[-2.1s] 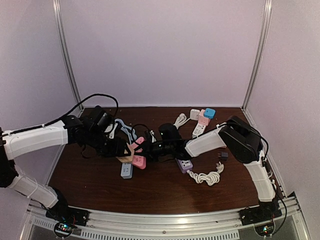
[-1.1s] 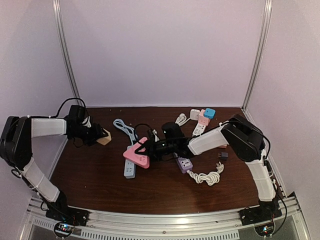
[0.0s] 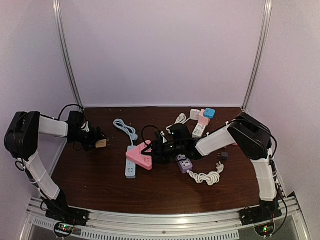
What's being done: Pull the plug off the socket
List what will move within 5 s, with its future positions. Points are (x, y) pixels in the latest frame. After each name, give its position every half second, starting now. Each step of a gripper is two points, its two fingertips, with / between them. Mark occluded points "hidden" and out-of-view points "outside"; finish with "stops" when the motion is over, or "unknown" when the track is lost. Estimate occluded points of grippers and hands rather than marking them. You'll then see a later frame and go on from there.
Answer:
pink triangular socket: (141, 155) (139, 155) (139, 154) (136, 152) (135, 151) (134, 148) (133, 145) (132, 145) (131, 143) (128, 131) (129, 126)
light blue power strip: (131, 162) (131, 162) (130, 162) (128, 162) (126, 160) (125, 157) (124, 154) (123, 153) (122, 153) (122, 158) (123, 160)
robot's left gripper: (96, 146)/(107, 137) (90, 144)/(103, 135) (93, 145)/(106, 138) (105, 159)/(115, 152) (110, 166)/(118, 159) (122, 171)/(127, 162) (125, 161)/(126, 158) (124, 161)/(124, 157) (124, 159)/(123, 155) (124, 164)/(124, 159) (124, 168)/(125, 163)
robot's right gripper: (142, 152)/(149, 158) (142, 152)/(148, 158) (141, 150)/(146, 156) (139, 150)/(142, 154) (139, 148)/(140, 152) (138, 145)/(139, 150) (138, 142)/(138, 147) (138, 141)/(138, 146) (136, 139)/(137, 144) (134, 132)/(134, 137) (134, 123)/(134, 127)

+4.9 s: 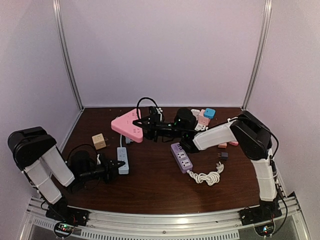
pink triangular socket: (128, 125) (145, 126) (169, 127) (193, 128) (226, 133) (251, 141) (252, 147) (248, 152) (245, 151) stops
light blue power strip: (122, 160) (126, 156) (127, 149) (128, 143) stops
robot's left gripper: (124, 167)/(125, 163) (130, 160)/(131, 156) (131, 146)/(133, 142) (125, 153)/(132, 145) (124, 152)/(135, 146) (124, 148)/(136, 144) (123, 144)/(134, 141) stops
robot's right gripper: (134, 122)/(134, 127) (150, 121)/(151, 125) (178, 122)/(181, 125) (192, 128)/(197, 129) (222, 133)/(228, 133) (249, 142)/(255, 141) (250, 148)/(256, 147) (238, 154)/(250, 153) (230, 147)/(247, 148) (235, 131)/(252, 135) (238, 141)/(253, 144)

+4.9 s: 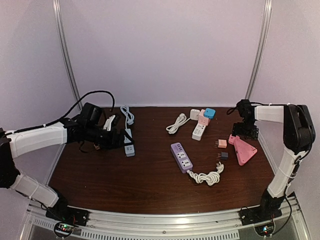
pink triangular socket: (245, 151) (249, 161) stops
purple power strip: (182, 157) (182, 157) (182, 157) (182, 157) (182, 157) (182, 157) (181, 158) (169, 167) (167, 183) stops
white power strip: (200, 129) (200, 129) (200, 129) (200, 129) (200, 129) (200, 130) (197, 136) (182, 153) (179, 164) stops
pink cube socket: (204, 118) (204, 118) (204, 118) (204, 118) (204, 118) (204, 118) (201, 123) (181, 139) (178, 150) stops
white plug adapter: (195, 115) (195, 115) (195, 115) (195, 115) (195, 115) (195, 115) (191, 121) (169, 139) (165, 151) stops
blue plug adapter: (210, 113) (210, 113) (210, 113) (210, 113) (210, 113) (210, 113) (207, 118) (185, 132) (183, 143) stops
robot's left gripper: (122, 146)/(134, 143) (122, 147)/(135, 144) (124, 149)/(137, 145) (127, 150)/(141, 145) (128, 150)/(142, 145) (128, 150)/(142, 145) (129, 150)/(143, 145) (133, 150)/(147, 146) (144, 149)/(158, 145) (148, 145)/(161, 146) (155, 134)/(163, 145)
robot's right gripper: (236, 135)/(251, 139) (239, 146)/(255, 150) (218, 119)/(231, 126) (207, 108)/(215, 117) (208, 109)/(212, 115) (209, 111)/(210, 113) (206, 117)/(207, 119) (186, 131)/(187, 133) (184, 143)/(185, 145) stops

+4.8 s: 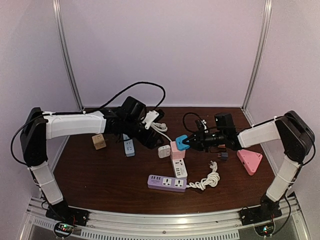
white plug adapter: (164, 151) (164, 151) (163, 152) (162, 152) (162, 152) (162, 151) (161, 152) (160, 152) (160, 152) (154, 152) (147, 154)
robot's left gripper: (153, 134)/(163, 144) (160, 140)/(164, 151) (162, 146)/(165, 153) (163, 148)/(165, 155) (163, 152)/(164, 154) (162, 151)/(163, 153) (161, 151)/(162, 153) (159, 151)/(160, 154) (159, 151)/(159, 154) (154, 152)/(155, 154) (147, 154)/(148, 157)

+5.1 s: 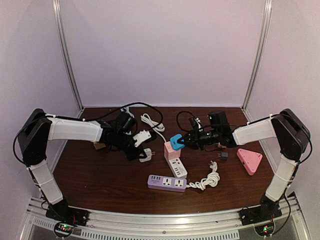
white plug adapter: (146, 155) (139, 163) (135, 169) stops
robot's left gripper: (145, 155)/(146, 157) (137, 160)/(139, 161) (132, 166)/(137, 168) (126, 161)/(135, 164) (132, 147)/(141, 150) (153, 147)/(162, 148) (159, 149)/(168, 150) stops

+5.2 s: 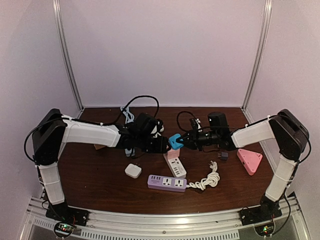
blue plug adapter: (176, 141) (177, 141) (178, 141) (179, 139) (182, 134) (195, 130) (203, 131) (205, 137) (202, 139) (199, 141) (199, 141)
robot's left gripper: (160, 148)/(170, 148) (161, 148)/(171, 148) (161, 148)/(171, 148) (161, 147)/(171, 147) (160, 147)/(170, 147) (160, 147)/(170, 148) (147, 142)/(158, 142) (142, 143)/(153, 143) (141, 142)/(152, 142) (141, 142)/(153, 142) (159, 140)/(175, 139)
robot's right gripper: (177, 141)/(178, 142) (178, 140)/(179, 142) (178, 140)/(179, 142) (179, 140)/(180, 142) (180, 134)/(182, 135) (196, 130)/(198, 131) (204, 130)/(207, 130) (204, 136)/(207, 137) (196, 138)/(204, 138) (190, 133)/(200, 134) (203, 137)/(213, 140)

